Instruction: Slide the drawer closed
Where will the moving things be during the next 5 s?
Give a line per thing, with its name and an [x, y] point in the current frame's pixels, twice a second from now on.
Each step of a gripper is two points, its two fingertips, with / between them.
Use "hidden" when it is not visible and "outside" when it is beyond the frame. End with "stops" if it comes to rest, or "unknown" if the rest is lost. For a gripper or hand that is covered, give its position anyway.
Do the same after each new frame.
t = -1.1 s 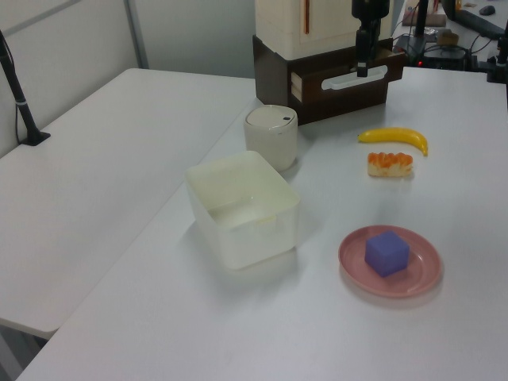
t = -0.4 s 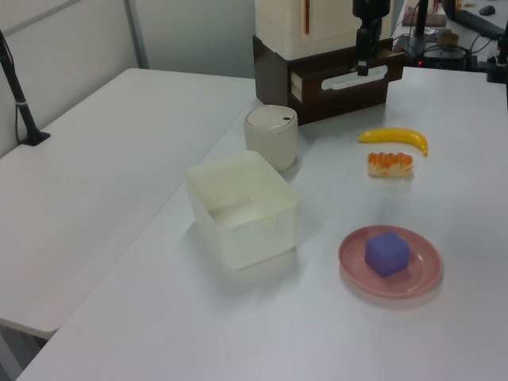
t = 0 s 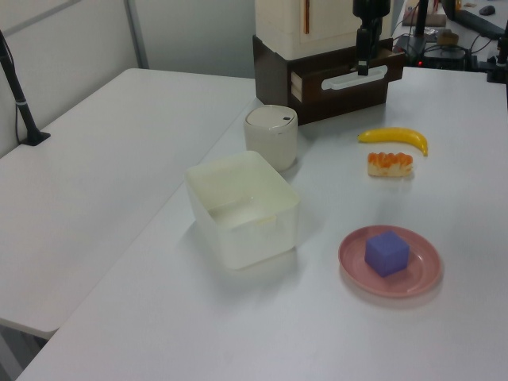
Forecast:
dark brown drawer with white handle: [348, 75] [348, 75] [348, 75] [348, 75] [348, 75] [347, 75] [345, 73] [339, 67] stops
gripper: [371, 58]/[363, 73] [369, 66]/[365, 75] [366, 74]/[366, 74] [378, 69]/[378, 69] [383, 84]/[383, 84] [375, 85]/[374, 85] [371, 81]/[370, 81] [364, 76]/[363, 76] [363, 76]/[362, 76] [338, 84]/[338, 84] [342, 79]/[341, 80]

